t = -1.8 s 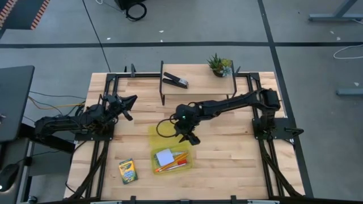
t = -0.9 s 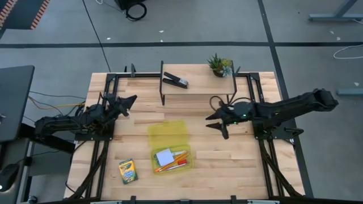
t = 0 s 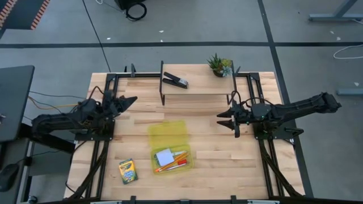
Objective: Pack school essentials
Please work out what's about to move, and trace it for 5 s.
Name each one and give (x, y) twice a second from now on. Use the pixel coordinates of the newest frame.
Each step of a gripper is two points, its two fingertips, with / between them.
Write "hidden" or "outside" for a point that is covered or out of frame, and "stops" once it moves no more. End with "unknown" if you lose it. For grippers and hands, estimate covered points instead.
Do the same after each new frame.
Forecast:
yellow crayon box: (128, 171) (128, 171) (128, 171) (128, 171) (128, 171) (128, 171) (129, 172) (133, 170) (140, 167) (142, 165) (142, 164)
robot's left gripper: (137, 97)/(137, 97) (148, 113)/(148, 113) (138, 143)/(139, 147) (127, 160)/(122, 172) (130, 160)/(120, 173) (131, 164)/(120, 176) (132, 163)/(120, 172) (137, 161)/(126, 170) (143, 146)/(137, 159) (142, 149)/(140, 162) (135, 160)/(145, 166)

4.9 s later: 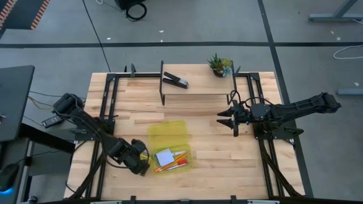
yellow crayon box: (142, 164) (142, 164) (143, 164) (144, 164) (144, 165) (145, 166) (147, 166) (149, 168) (151, 168) stops
robot's left gripper: (136, 160)/(144, 167) (135, 164)/(145, 169) (135, 164)/(146, 170) (134, 163)/(146, 170) (135, 163)/(147, 170) (136, 165)/(148, 173) (137, 166)/(149, 174) (140, 166)/(152, 173) (143, 169)/(155, 176) (144, 169)/(156, 176) (146, 168)/(159, 173)

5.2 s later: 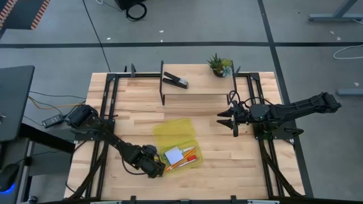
yellow crayon box: (155, 167) (156, 167) (157, 168) (157, 169) (157, 169) (157, 170) (156, 171) (155, 172) (156, 172) (172, 160) (181, 154)
robot's left gripper: (148, 165)/(161, 170) (149, 164)/(161, 169) (151, 166)/(159, 169) (151, 169)/(156, 171) (151, 170)/(154, 171) (152, 170)/(152, 171) (150, 170)/(150, 170) (149, 170)/(149, 170) (150, 169)/(150, 169) (170, 155)/(170, 155) (180, 149)/(180, 149)

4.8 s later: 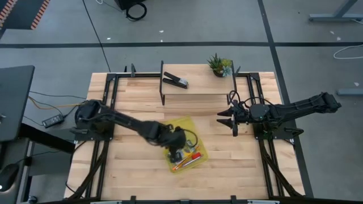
yellow crayon box: (181, 153) (180, 154) (179, 156) (178, 156) (177, 156) (176, 156) (174, 155) (171, 155) (169, 154) stops
robot's left gripper: (179, 148)/(179, 148) (177, 151)/(177, 152) (179, 145)/(180, 152) (189, 145)/(191, 149) (191, 151)/(192, 155) (189, 154)/(190, 156) (185, 156)/(185, 157) (182, 157)/(182, 157) (181, 155)/(181, 155) (182, 156)/(181, 157) (185, 153)/(180, 156)

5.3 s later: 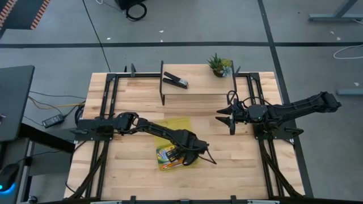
yellow crayon box: (167, 155) (167, 155) (166, 155) (164, 155) (158, 155) stops
translucent yellow pencil case with stationery: (176, 144) (176, 144) (174, 144) (172, 144) (167, 145) stops
robot's left gripper: (187, 151)/(180, 155) (187, 152)/(180, 155) (183, 153)/(174, 157) (183, 151)/(176, 156) (175, 154)/(172, 158) (172, 156)/(171, 157) (166, 155)/(166, 155) (162, 143)/(162, 143) (152, 138)/(152, 138) (145, 134)/(145, 134) (141, 127)/(141, 127)
robot's right gripper: (215, 117)/(217, 112) (216, 117)/(217, 112) (216, 117)/(217, 112) (216, 117)/(217, 112) (216, 119)/(217, 113) (216, 121)/(216, 116) (210, 130)/(210, 124) (197, 135)/(197, 128) (177, 145)/(177, 139) (169, 160)/(169, 153) (170, 161)/(171, 154)

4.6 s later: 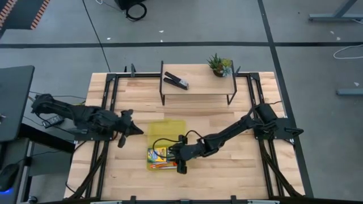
robot's left gripper: (144, 132)/(143, 133) (140, 126)/(140, 126) (138, 123)/(138, 123) (137, 119)/(137, 119) (140, 119)/(140, 119) (141, 118)/(141, 118) (142, 118)/(142, 120) stops
robot's right gripper: (169, 160)/(170, 153) (170, 161)/(171, 155) (169, 160)/(170, 153) (168, 158)/(169, 152) (168, 161)/(169, 154) (164, 158)/(165, 151) (167, 159)/(168, 153) (174, 152)/(174, 145) (196, 134)/(197, 128) (212, 120)/(213, 117) (220, 118)/(220, 117)

